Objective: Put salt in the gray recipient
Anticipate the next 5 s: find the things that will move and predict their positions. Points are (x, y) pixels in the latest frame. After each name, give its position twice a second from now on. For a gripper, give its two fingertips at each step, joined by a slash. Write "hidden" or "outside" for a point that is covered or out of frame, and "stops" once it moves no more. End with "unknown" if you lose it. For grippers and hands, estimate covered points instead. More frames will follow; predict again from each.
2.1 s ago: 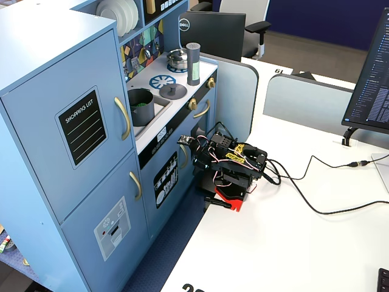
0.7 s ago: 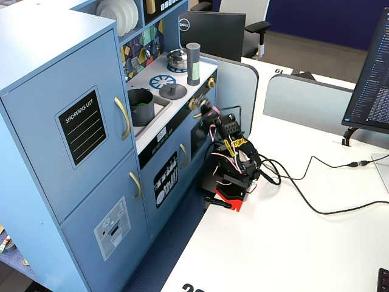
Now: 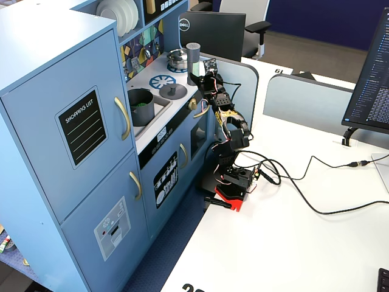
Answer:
gray salt shaker with green label: (193, 64) (193, 64) (193, 64) (189, 61) (171, 52) (148, 68) (137, 80) (135, 84) (136, 86) (140, 77) (145, 65)
black robot gripper: (190, 74)/(202, 73) (181, 70)/(200, 67) (177, 66)/(197, 63) (179, 61)/(193, 59) (160, 49)/(173, 54) (138, 60)/(148, 76) (126, 70)/(131, 89) (124, 72)/(127, 92) (127, 76)/(128, 95) (133, 68)/(137, 84) (139, 56)/(147, 70)

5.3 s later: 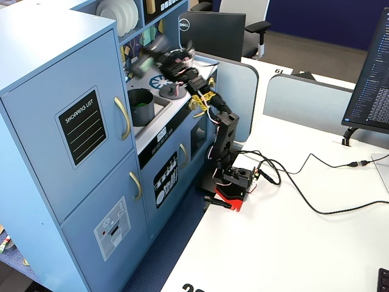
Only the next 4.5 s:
gray salt shaker with green label: (148, 57) (190, 40) (191, 57) (193, 65) stops
black robot gripper: (142, 49)/(153, 62) (179, 38)/(195, 42) (181, 54)/(196, 56) (184, 64)/(198, 63) (182, 62)/(196, 61) (183, 63)/(196, 61) (182, 73)/(196, 69) (185, 109)/(195, 107) (188, 145)/(193, 146) (192, 166)/(195, 168)

